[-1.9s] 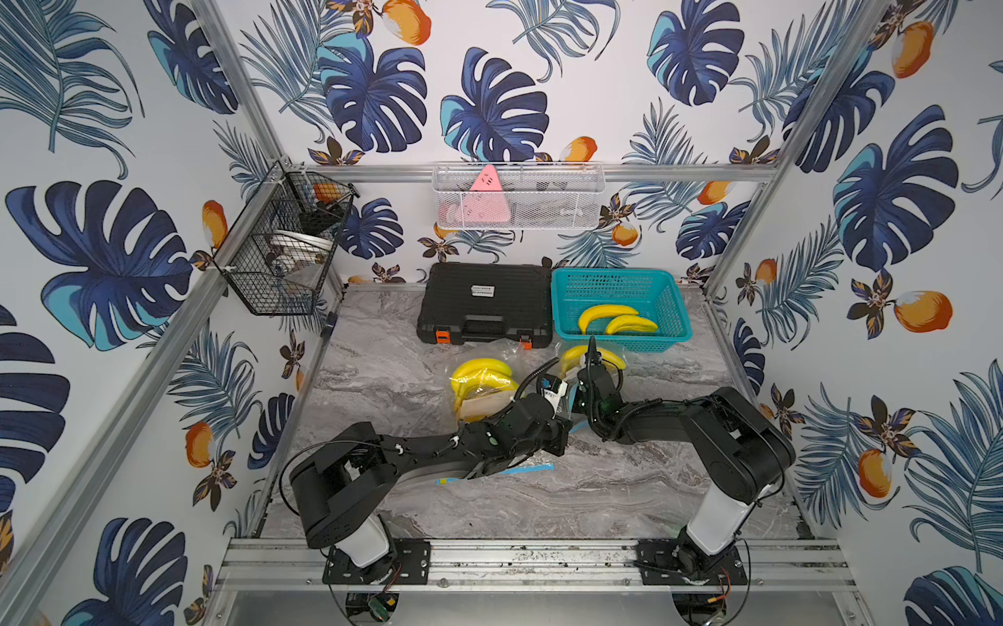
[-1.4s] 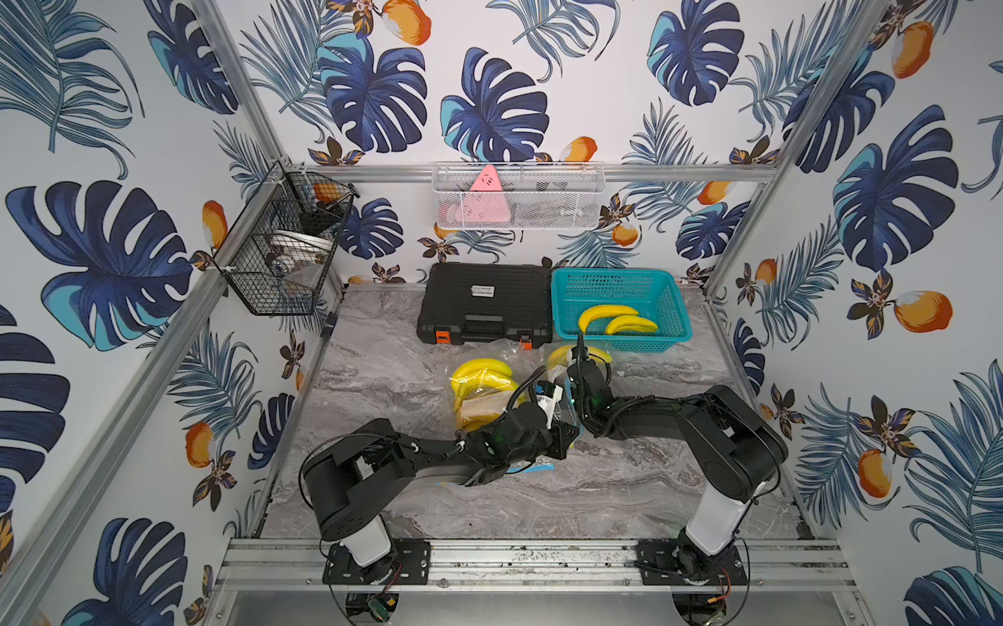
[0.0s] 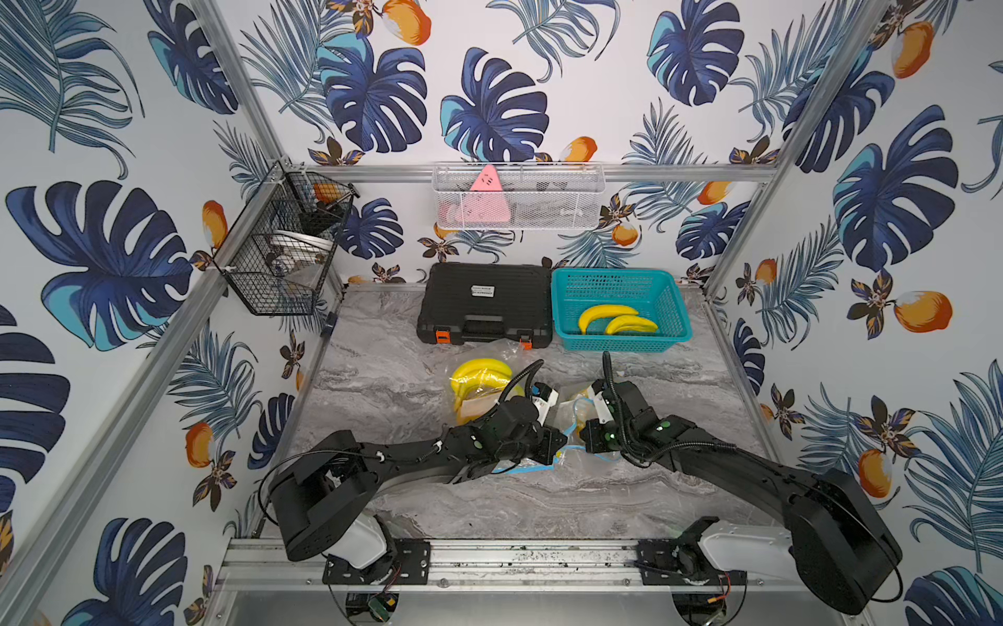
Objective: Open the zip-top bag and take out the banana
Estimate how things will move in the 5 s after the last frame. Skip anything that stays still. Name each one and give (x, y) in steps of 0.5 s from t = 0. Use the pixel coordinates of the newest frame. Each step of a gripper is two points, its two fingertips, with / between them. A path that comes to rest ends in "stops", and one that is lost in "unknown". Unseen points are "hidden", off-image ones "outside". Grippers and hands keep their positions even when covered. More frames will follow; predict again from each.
clear zip-top bag with blue seal: (580, 419) (585, 413) (599, 418) (593, 419) (590, 419) (591, 417) (589, 417) (577, 403) (575, 386) (616, 420) (649, 416)
small yellow banana bunch: (586, 410) (591, 407) (600, 399) (591, 395) (586, 392) (585, 391) (585, 393) (585, 401) (597, 380) (623, 311) (621, 304)
robot's left gripper: (565, 439)/(566, 439) (558, 430)/(559, 431) (512, 387)/(545, 397) (529, 385)/(549, 382) (536, 390)/(551, 384) (546, 393)/(561, 388) (560, 389)/(562, 388) (540, 363)/(541, 362) (524, 350)/(525, 350) (575, 378)/(576, 378) (590, 374)/(610, 373)
robot's right gripper: (581, 435)/(583, 435) (583, 427)/(585, 427) (596, 426)/(598, 426) (583, 427)/(584, 427) (581, 423)/(582, 423) (581, 420)/(582, 419) (578, 423)/(579, 423) (586, 431)/(587, 431) (607, 434)/(607, 433) (622, 318)/(623, 319) (613, 315)/(627, 321)

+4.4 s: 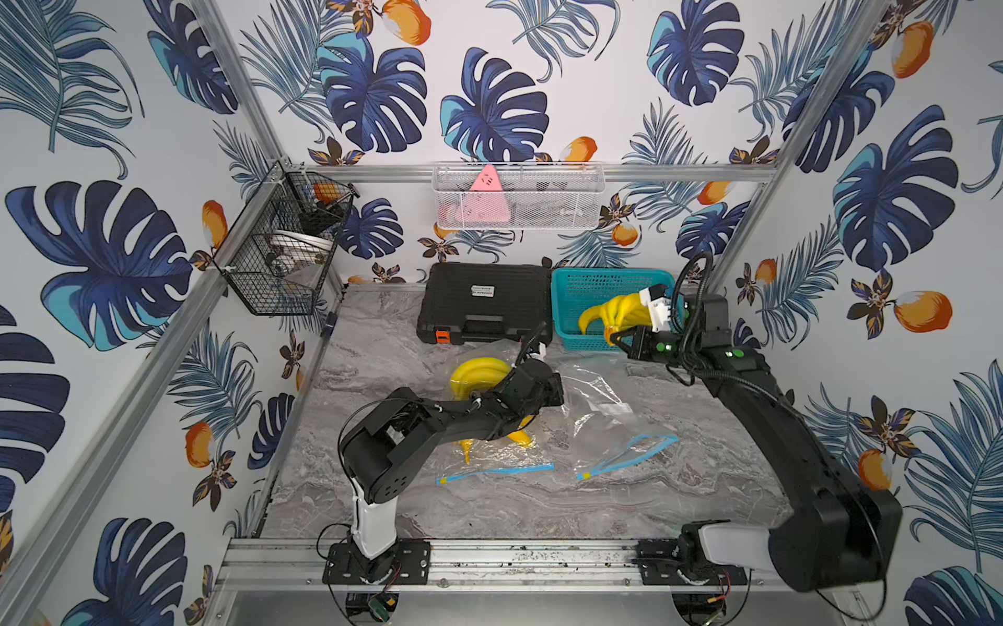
clear zip-top bag with blue seal: (608, 421) (649, 416) stops
clear zip-top bag with blue seal: (494, 416) (494, 416) (494, 416) (494, 416) (494, 416) (494, 418) (519, 418) stops
large yellow banana bunch: (489, 402) (489, 402) (492, 402) (492, 402) (492, 402) (492, 404) (508, 404) stops
robot's left gripper: (559, 379)/(560, 379) (598, 374)/(605, 373) (531, 353)/(572, 360) (429, 416)/(469, 422) (420, 453)/(458, 452) (425, 453)/(461, 450) (449, 444)/(483, 447) (463, 477)/(493, 481) (473, 480)/(496, 472) (487, 482)/(500, 474) (490, 481)/(491, 480)
robot's right gripper: (612, 337)/(613, 337) (617, 316)/(623, 317) (616, 298)/(639, 302) (556, 454)/(578, 451) (541, 459)/(562, 457) (544, 461)/(544, 461) (576, 414)/(576, 414) stops

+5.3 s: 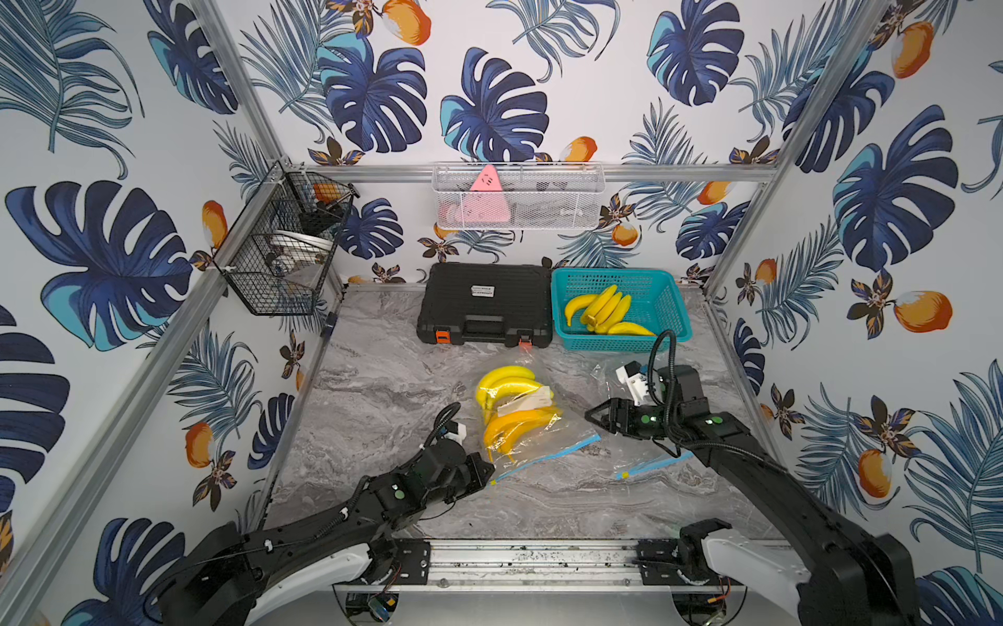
clear zip-top bag with blue seal: (527, 419) (531, 405) (534, 398) (534, 398) (534, 398) (534, 399) (534, 398) (534, 398) (536, 396) (539, 390) (541, 388)
large yellow banana bunch: (516, 405) (520, 395) (523, 390) (523, 390) stops
robot's left gripper: (492, 469)/(493, 468) (497, 432)/(498, 431) (504, 429)/(505, 428) (506, 430)/(506, 429) (505, 431)/(506, 430) (506, 432)/(507, 431) (507, 430)/(508, 429) (507, 430)/(507, 430) (513, 420)/(514, 420) (520, 413)/(520, 413) (522, 403)/(522, 402)
robot's right gripper: (586, 415)/(601, 420) (542, 480)/(557, 457) (507, 466)/(517, 441) (503, 456)/(509, 437) (504, 453)/(507, 440) (505, 450)/(507, 443) (506, 451)/(511, 431) (503, 448)/(508, 430) (508, 454)/(513, 437) (517, 440)/(524, 419) (523, 428)/(532, 410)

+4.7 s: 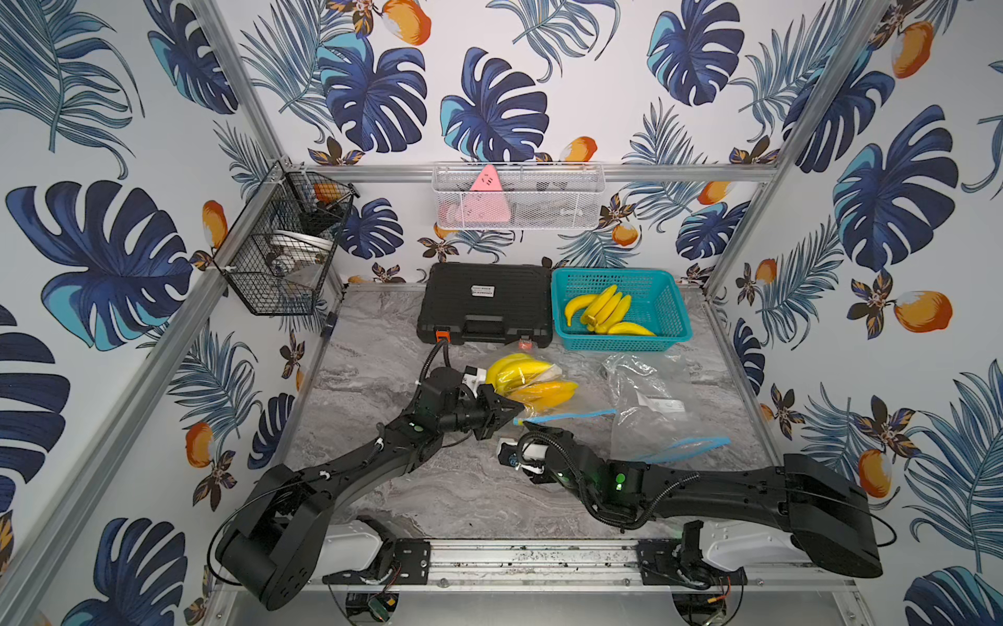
robot's left gripper: (522, 407)/(523, 406) (522, 404)/(522, 403) (522, 405)/(523, 404) (522, 406)/(522, 405) (497, 397)/(515, 380) (493, 423)/(511, 410) (490, 391)/(500, 393) (498, 403)/(513, 424) (529, 395)/(536, 408) (529, 399)/(535, 414) (532, 403)/(533, 405)
robot's right gripper: (520, 443)/(527, 423) (529, 412)/(541, 394) (523, 422)/(531, 405) (526, 414)/(528, 411) (534, 411)/(534, 410) (537, 407)/(538, 406) stops

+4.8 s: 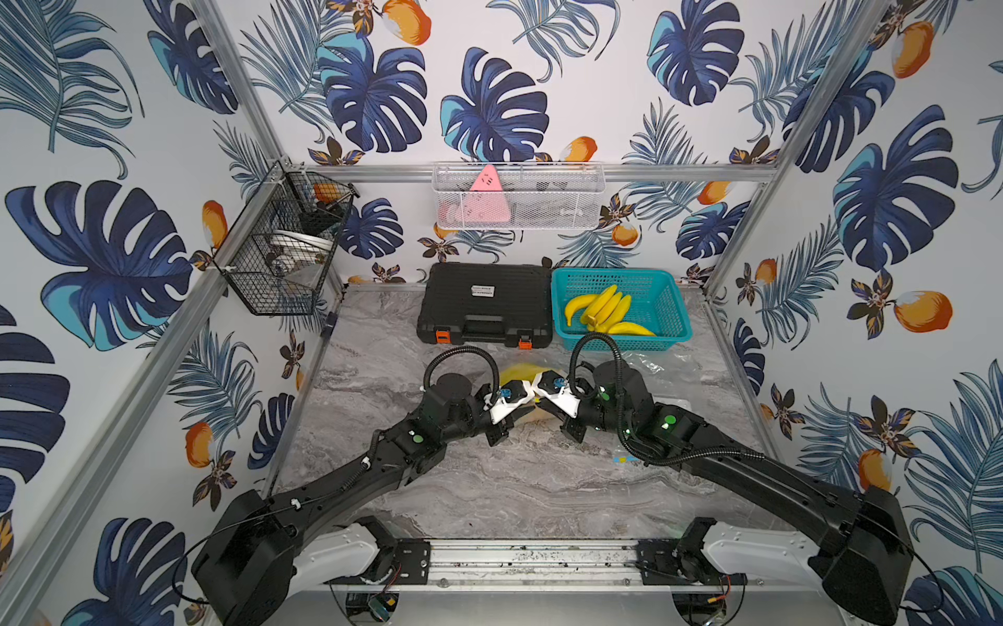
robot's left gripper: (531, 402)/(534, 409) (533, 402)/(533, 403) (533, 403)/(533, 404) (533, 403)/(533, 405) (531, 402)/(531, 403) (515, 390)/(516, 391) (488, 385)/(489, 386) (476, 388)/(477, 389) (483, 389)/(484, 390) stops
robot's right gripper: (538, 403)/(538, 402) (537, 406)/(541, 395) (533, 408)/(537, 395) (531, 406)/(534, 398) (531, 404)/(533, 400) (537, 401)/(539, 397) (569, 391)/(572, 388) (585, 390)/(588, 386) (566, 398)/(582, 380) (541, 408)/(553, 389) (549, 405)/(563, 389)

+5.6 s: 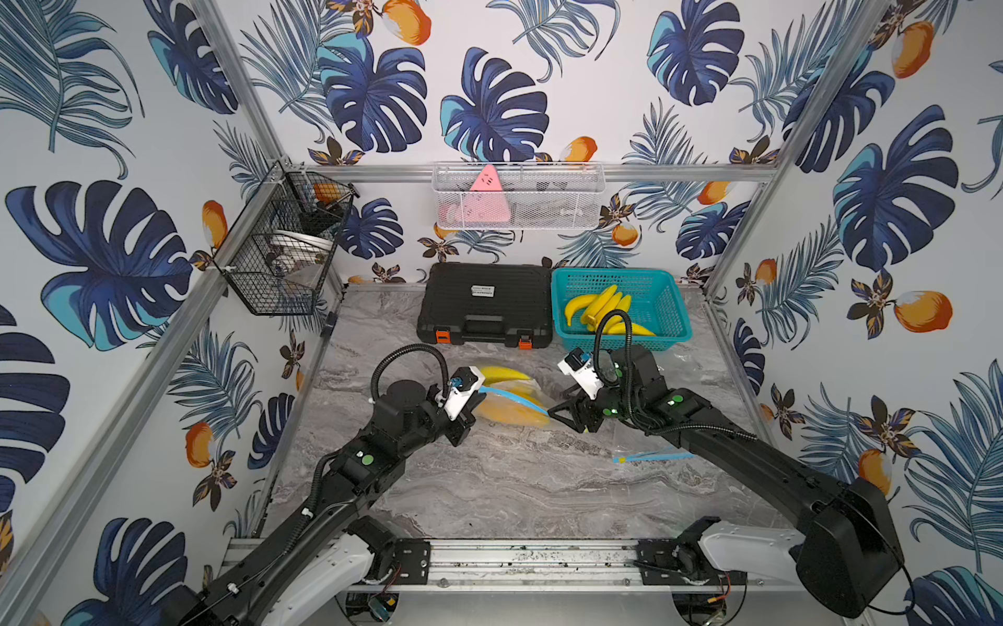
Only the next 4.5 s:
clear zip-top bag with blue seal: (511, 398) (511, 398) (511, 398) (511, 398) (511, 398) (509, 399) (508, 401) (500, 413) stops
robot's left gripper: (484, 394)/(485, 395) (483, 391)/(484, 392) (484, 393)/(485, 394) (483, 393)/(484, 394) (483, 393)/(484, 394) (484, 394)/(484, 395) (483, 394)/(484, 395) (479, 402)/(480, 403) (473, 409)/(474, 410) (471, 411)/(472, 411)
robot's right gripper: (549, 412)/(562, 396) (551, 409)/(563, 393) (545, 407)/(558, 393) (547, 407)/(559, 394) (542, 407)/(553, 396) (540, 408)/(540, 408) (538, 404)/(553, 390) (515, 445)/(527, 427) (510, 445)/(519, 433) (514, 434)/(515, 433)

